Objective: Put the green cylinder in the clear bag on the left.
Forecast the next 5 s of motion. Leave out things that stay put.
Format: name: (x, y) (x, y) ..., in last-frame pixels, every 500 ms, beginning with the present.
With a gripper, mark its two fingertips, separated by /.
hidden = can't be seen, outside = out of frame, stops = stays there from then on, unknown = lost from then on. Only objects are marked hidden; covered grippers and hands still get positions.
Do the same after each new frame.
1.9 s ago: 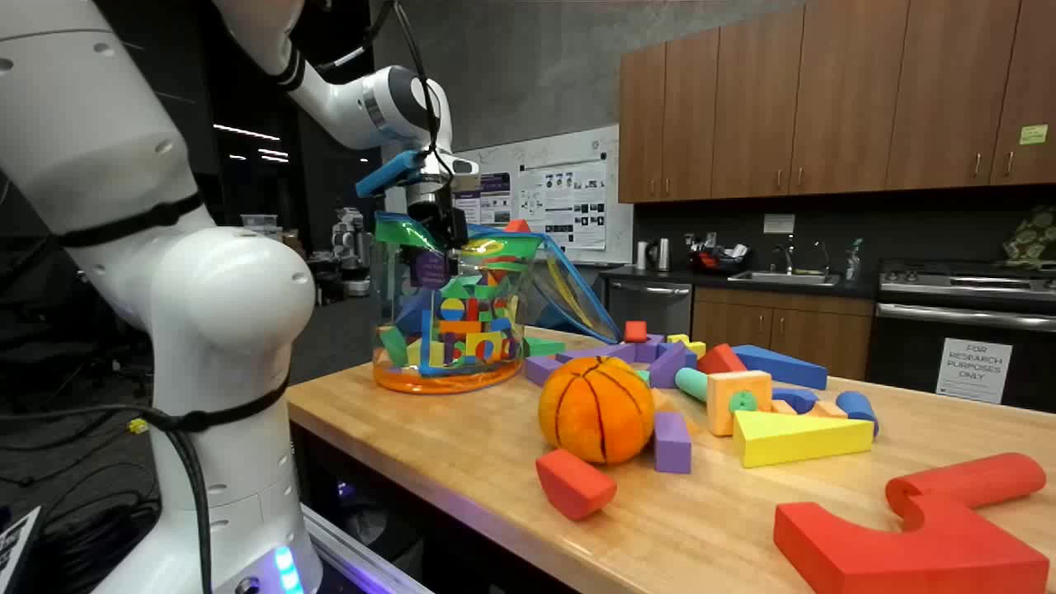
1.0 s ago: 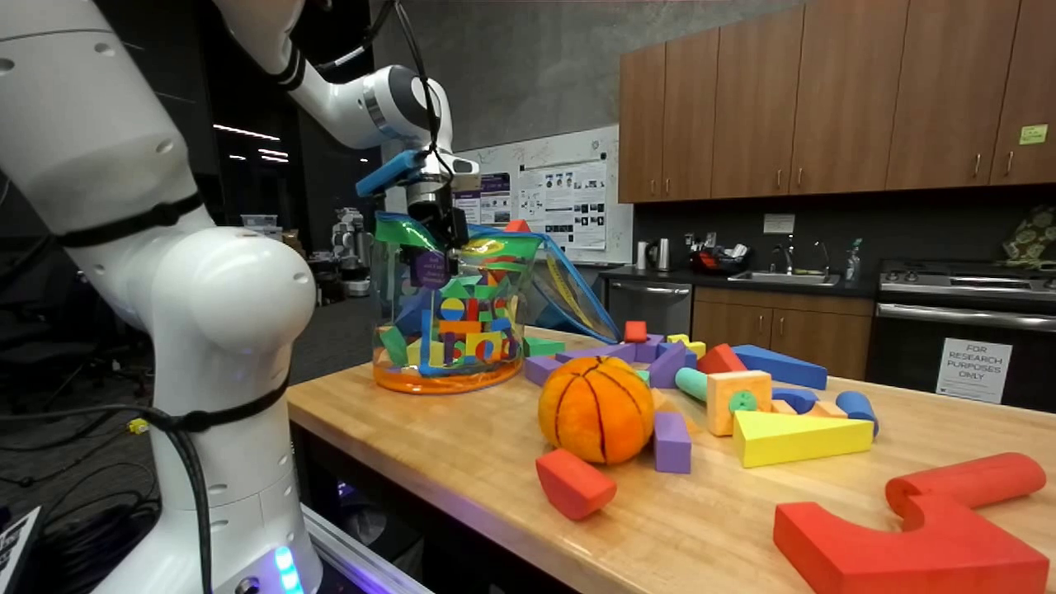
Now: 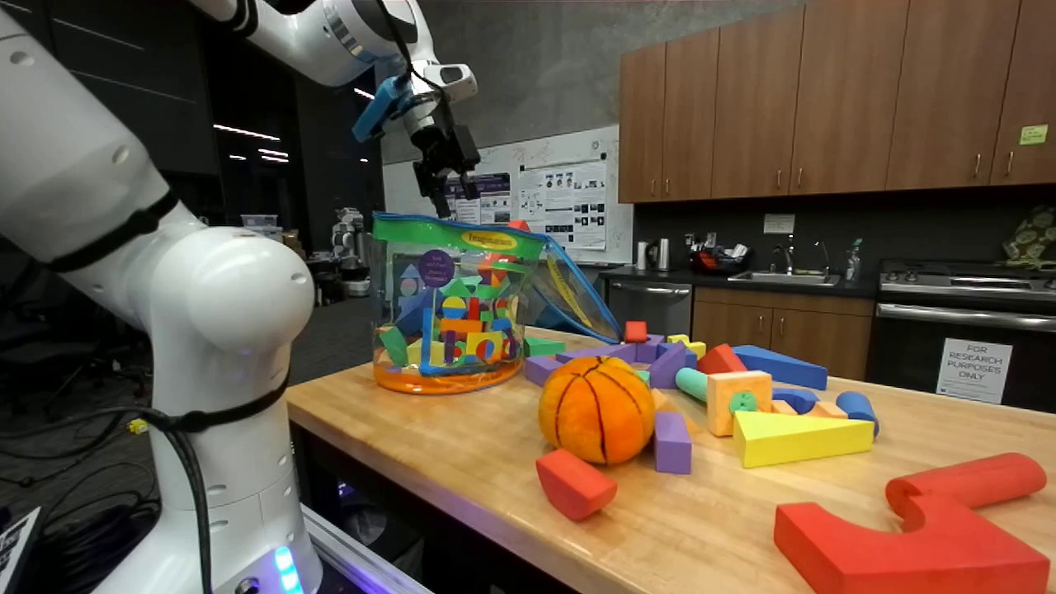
gripper: (474, 201)/(447, 218) (509, 186)/(487, 194) (551, 193)/(534, 190) (599, 255)/(583, 241) (686, 354)/(658, 327) (694, 356)/(664, 329) (708, 349)/(680, 321) (705, 302)/(684, 280) (701, 312)/(682, 293) (690, 316)/(671, 297) (686, 320)/(669, 302)

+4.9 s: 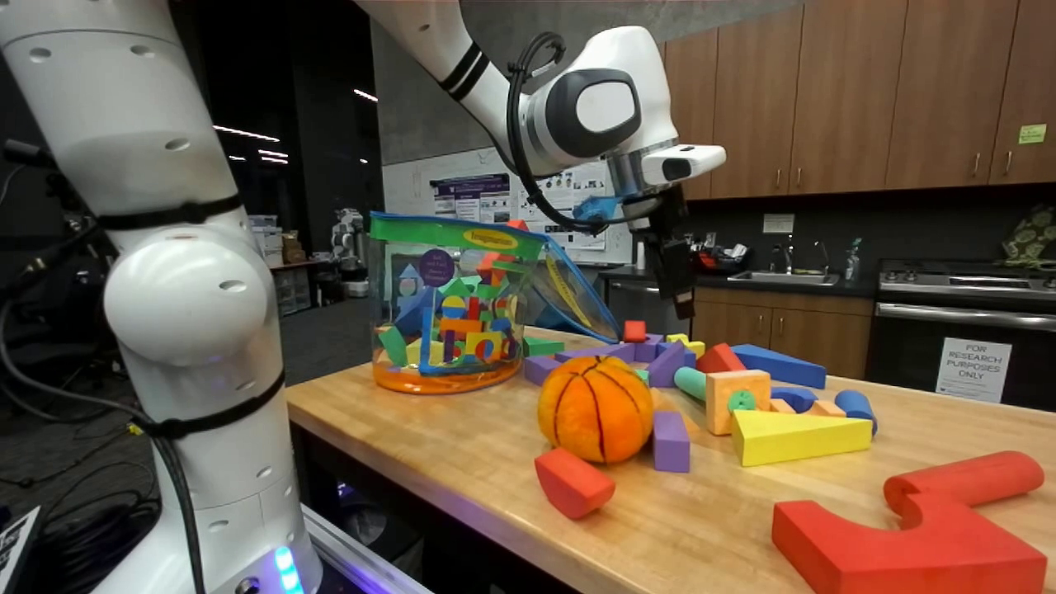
green foam cylinder: (713, 391) (713, 391) (713, 391) (730, 390) (732, 387) (738, 383) (747, 373) (749, 282) (719, 196) (648, 156) (595, 163)
orange square block with hole: (738, 403) (738, 403) (738, 403) (741, 403) (742, 399) (747, 393) (756, 380) (762, 288) (736, 196) (665, 155) (612, 160)
gripper: (687, 318)/(669, 300) (692, 347)/(681, 326) (741, 400)/(734, 375) (753, 403)/(749, 377) (761, 390)/(758, 375) (769, 388)/(767, 381) (779, 368)/(777, 361) (786, 275)/(781, 269) (754, 178)/(747, 175) (679, 132)/(671, 130) (605, 131)/(597, 130)

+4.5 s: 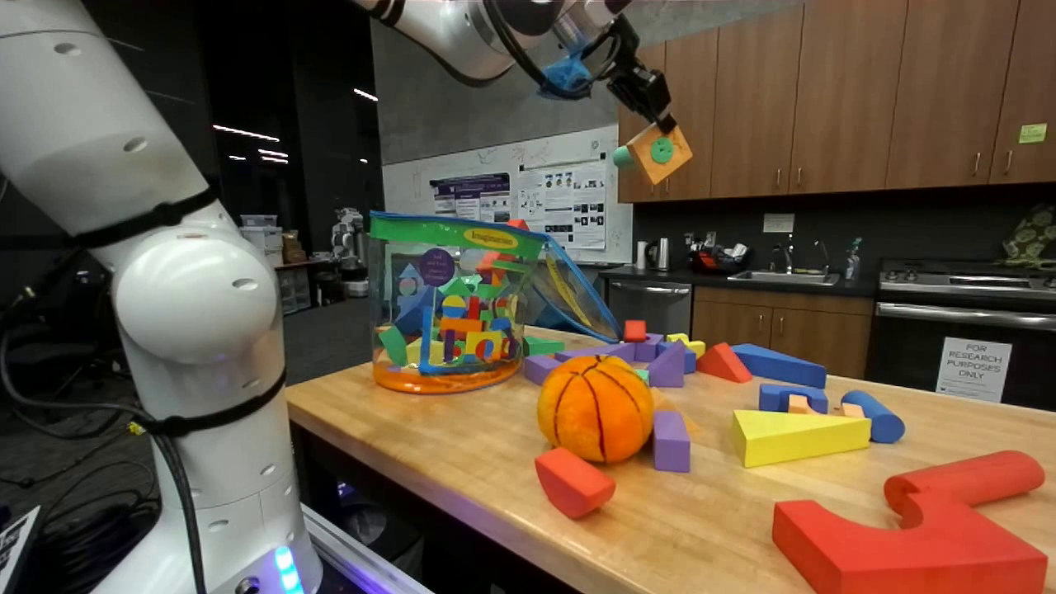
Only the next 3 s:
green foam cylinder: (644, 153) (592, 164) (540, 174) (491, 188) (476, 256) (469, 293) (469, 295)
orange square block with hole: (660, 152) (609, 161) (558, 170) (509, 183) (490, 262) (480, 305) (480, 307)
gripper: (673, 131)/(665, 130) (601, 131)/(593, 130) (550, 137)/(542, 137) (510, 161)/(502, 161) stops

